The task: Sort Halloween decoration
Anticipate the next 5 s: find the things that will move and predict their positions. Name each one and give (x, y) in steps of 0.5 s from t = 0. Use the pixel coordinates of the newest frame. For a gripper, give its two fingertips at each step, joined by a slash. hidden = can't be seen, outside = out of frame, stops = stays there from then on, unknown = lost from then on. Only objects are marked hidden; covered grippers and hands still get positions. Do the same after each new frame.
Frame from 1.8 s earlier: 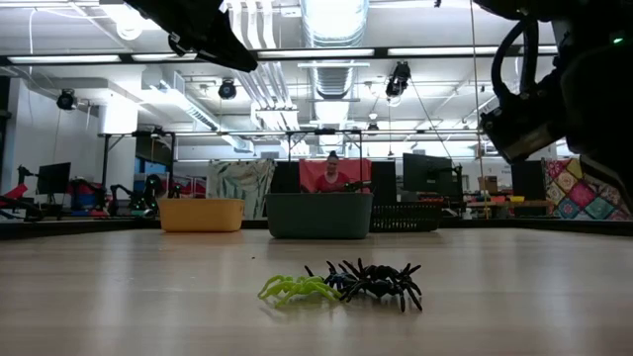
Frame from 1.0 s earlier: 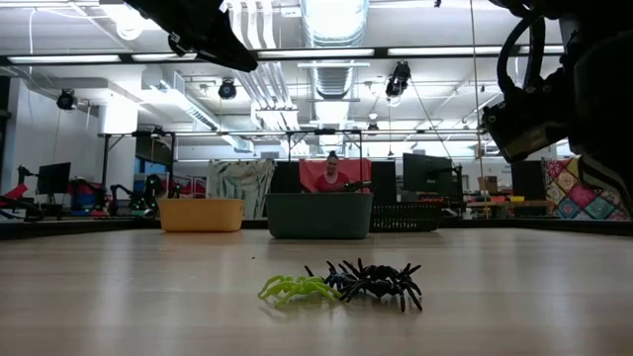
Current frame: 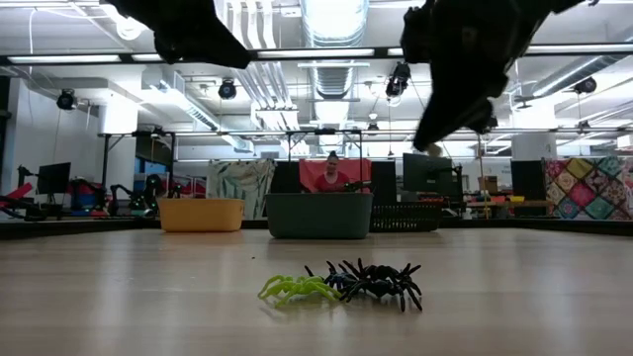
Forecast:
robot's left gripper: (246, 64)/(249, 61) (244, 70)/(246, 65) (243, 71)/(246, 66) (244, 77)/(247, 72) (261, 84)/(264, 76) (255, 92)/(254, 78) (289, 146)/(293, 141) (287, 207)/(296, 220) (281, 229)/(291, 250) (288, 268)/(300, 298) (281, 284)/(288, 309)
robot's right gripper: (421, 147)/(421, 148) (366, 124)/(366, 124) (398, 178)/(398, 178) (393, 168)/(398, 170) (403, 104)/(405, 108) (443, 54)/(441, 63) (532, 60)/(521, 72) (531, 110)/(521, 119) (521, 111)/(512, 119) (520, 110)/(511, 119) (514, 111)/(505, 119)

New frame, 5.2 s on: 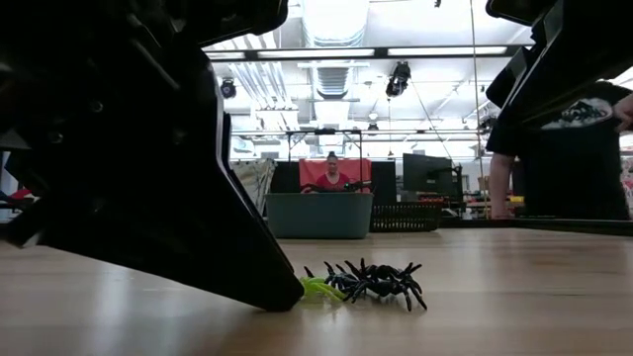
green toy spider: (306, 290) (308, 290) (285, 245) (268, 221) (285, 209) (289, 204) (288, 204) (289, 206) (254, 179) (253, 128) (289, 88)
small black toy spider: (337, 280) (336, 279) (321, 245) (308, 230) (313, 229) (314, 228) (312, 232) (301, 263) stops
robot's left gripper: (279, 288)/(284, 309) (276, 286)/(280, 301) (263, 258)/(264, 271) (241, 206)/(239, 210) (273, 181)/(277, 183) (274, 180)/(278, 181) (276, 178)/(280, 180) (277, 177)/(282, 179) (245, 188)/(245, 190) (234, 107)/(232, 106) (296, 69)/(296, 73)
robot's right gripper: (514, 111)/(505, 119) (514, 111)/(505, 119) (514, 111)/(505, 119) (513, 109)/(504, 117) (448, 54)/(438, 65) (368, 126)/(362, 133) (323, 172)/(319, 177) (305, 216)/(303, 218) (323, 172)/(321, 176) (446, 118)/(439, 122) (416, 83)/(412, 86)

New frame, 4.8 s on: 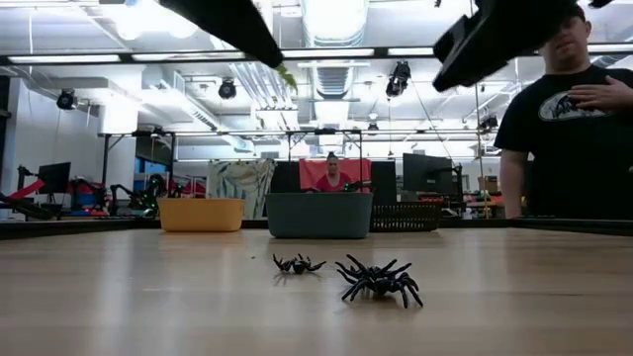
green toy spider: (284, 74) (296, 110) (314, 123) (311, 148) (308, 158) (303, 167) hidden hidden hidden hidden hidden
robot's left gripper: (277, 63)/(278, 64) (293, 97)/(292, 102) (308, 114)/(311, 116) (307, 143)/(309, 145) (301, 157)/(304, 157) (299, 163)/(302, 163) (300, 150)/(305, 148) (299, 60)/(299, 50) (288, 54)/(286, 43) (286, 58)/(283, 49) (286, 58)/(283, 49)
robot's right gripper: (445, 83)/(438, 88) (397, 110)/(394, 112) (404, 139)/(404, 142) (410, 161)/(409, 162) (384, 144)/(385, 145) (385, 133)/(386, 138) (401, 111)/(402, 119) (498, 143)/(504, 152) outside outside outside

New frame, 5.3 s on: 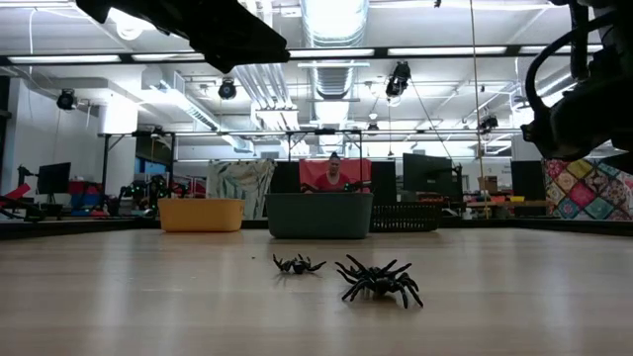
robot's left gripper: (287, 57)/(284, 47) (288, 54)/(286, 44) (291, 50)/(289, 40) (283, 19)/(280, 8) (255, 7)/outside (254, 12)/outside (257, 20)/(254, 6) (263, 45)/(262, 31) (260, 101)/(256, 88) (254, 154)/(237, 140) (296, 192)/(275, 192)
robot's right gripper: outside outside (555, 193)/(556, 193) (396, 144)/(397, 145) (337, 127)/(338, 128) (404, 176)/(405, 176) (409, 186)/(414, 186) (396, 169)/(401, 170) (391, 117)/(395, 122) (440, 122)/(441, 131) (484, 153)/(484, 163)

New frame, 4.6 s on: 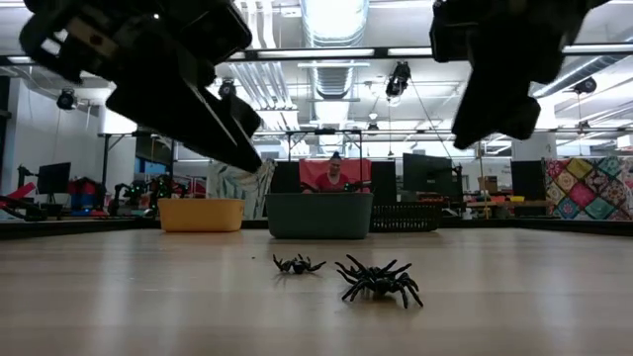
small black toy spider: (299, 265) (299, 265) (299, 265) (300, 265) (302, 264) (308, 255) (270, 255) (239, 255) stops
robot's left gripper: (255, 166)/(234, 154) (295, 199)/(274, 200) (288, 207)/(263, 211) (300, 256)/(275, 273) (293, 270)/(282, 280) (287, 267)/(287, 267) (273, 182)/(273, 182) (234, 197)/(230, 198) (249, 238)/(232, 254) (249, 256)/(240, 265) (243, 249)/(243, 249)
robot's right gripper: (454, 132)/(455, 142) (487, 150)/(486, 160) (470, 132)/(464, 140) (460, 128)/(455, 136) (458, 126)/(453, 134) (457, 124)/(452, 132) (452, 124)/(448, 132) (447, 123)/(443, 130) (441, 116)/(437, 123) stops

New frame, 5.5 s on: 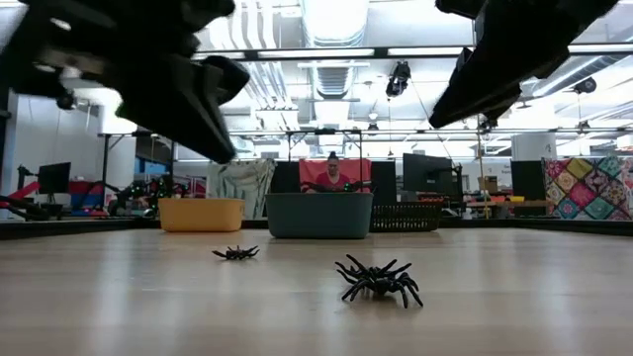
robot's left gripper: (234, 161)/(234, 161) (213, 184)/(213, 184) (225, 235)/(225, 235) (226, 261)/(226, 261) (220, 268)/(220, 268) (218, 269)/(218, 269) (218, 258)/(218, 258) (221, 242)/(221, 242) (226, 268)/(226, 268) (224, 277)/(224, 277) (225, 274)/(225, 274)
robot's right gripper: (439, 115)/(435, 123) (354, 163)/(358, 169) (311, 196)/(316, 202) (279, 188)/(292, 201) (233, 223)/(257, 245) (258, 224)/(266, 229) (266, 245)/(268, 238) (258, 235)/(261, 230) (250, 229)/(252, 223) (254, 233)/(253, 224) (255, 285)/(255, 270)

